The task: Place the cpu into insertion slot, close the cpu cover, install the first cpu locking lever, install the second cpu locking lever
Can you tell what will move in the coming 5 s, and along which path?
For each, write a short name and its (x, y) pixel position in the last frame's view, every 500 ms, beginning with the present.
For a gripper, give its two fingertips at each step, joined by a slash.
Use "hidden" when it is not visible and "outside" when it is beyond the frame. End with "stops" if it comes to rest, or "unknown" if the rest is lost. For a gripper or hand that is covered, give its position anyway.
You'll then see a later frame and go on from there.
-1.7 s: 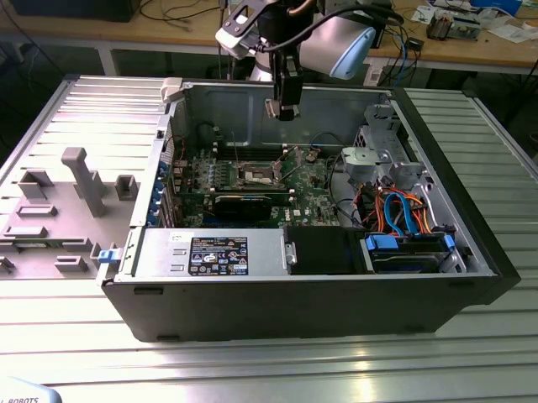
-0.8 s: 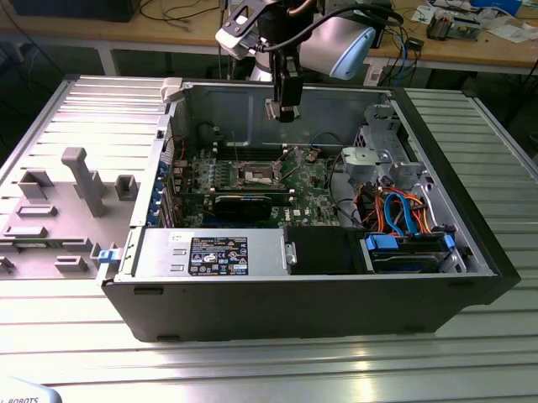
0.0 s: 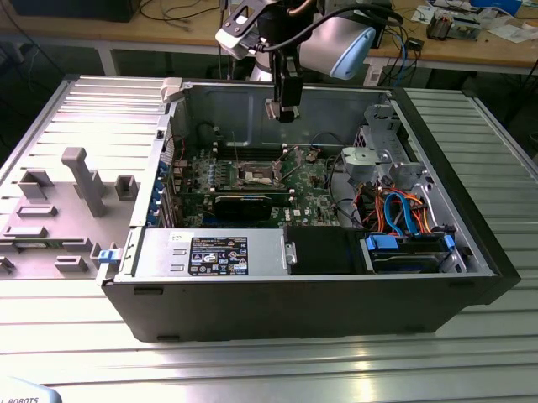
silver CPU chip: (282, 109) (282, 109) (282, 110) (282, 110) (282, 110) (282, 110) (281, 111) (281, 112) (280, 115) (280, 118) (279, 121)
gripper: (285, 120)/(281, 105) (285, 120)/(281, 105) (285, 121)/(281, 105) (285, 122)/(281, 106) (285, 122)/(281, 107) (285, 122)/(280, 107) (284, 124)/(280, 109) (284, 125)/(280, 109) (284, 125)/(280, 110) (283, 130)/(280, 114) (280, 132)/(278, 116)

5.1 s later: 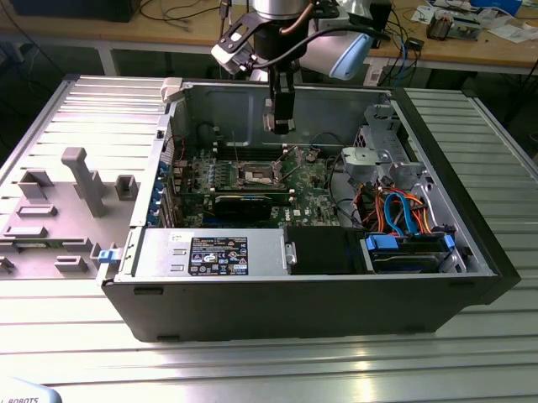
silver CPU chip: (279, 121) (279, 122) (279, 122) (279, 122) (279, 123) (278, 127) (277, 129) stops
gripper: (280, 132)/(278, 116) (280, 132)/(278, 117) (281, 133)/(278, 117) (281, 133)/(278, 118) (280, 133)/(278, 118) (280, 136)/(278, 120) (279, 140)/(278, 124) stops

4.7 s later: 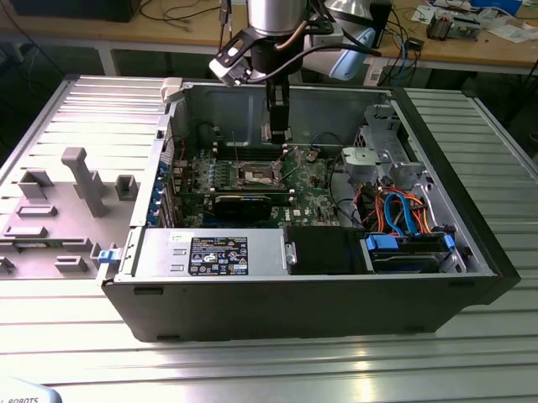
silver CPU chip: (276, 132) (275, 133) (274, 134) (274, 135) (273, 136) (273, 137) (272, 139) (271, 141) (269, 144) stops
gripper: (277, 142)/(276, 126) (276, 143)/(275, 127) (275, 144)/(274, 128) (275, 145)/(274, 129) (274, 146)/(273, 130) (274, 147)/(273, 132) (274, 149)/(273, 134) (272, 152)/(271, 136) (270, 153)/(269, 138) stops

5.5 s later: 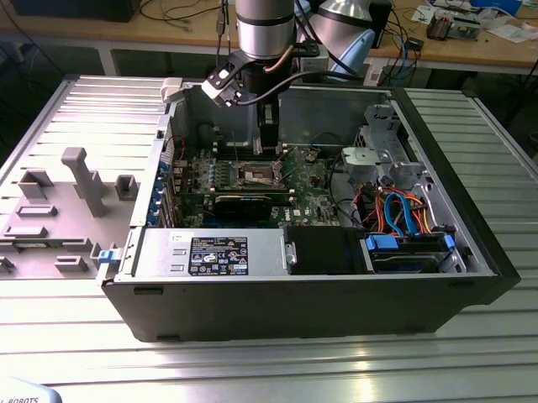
gripper: (268, 156)/(268, 140) (269, 156)/(268, 140) (266, 159)/(265, 143) (265, 161)/(264, 146) (265, 161)/(264, 146) (265, 161)/(264, 146) (267, 162)/(266, 147) (269, 164)/(268, 148) (273, 164)/(272, 149) stops

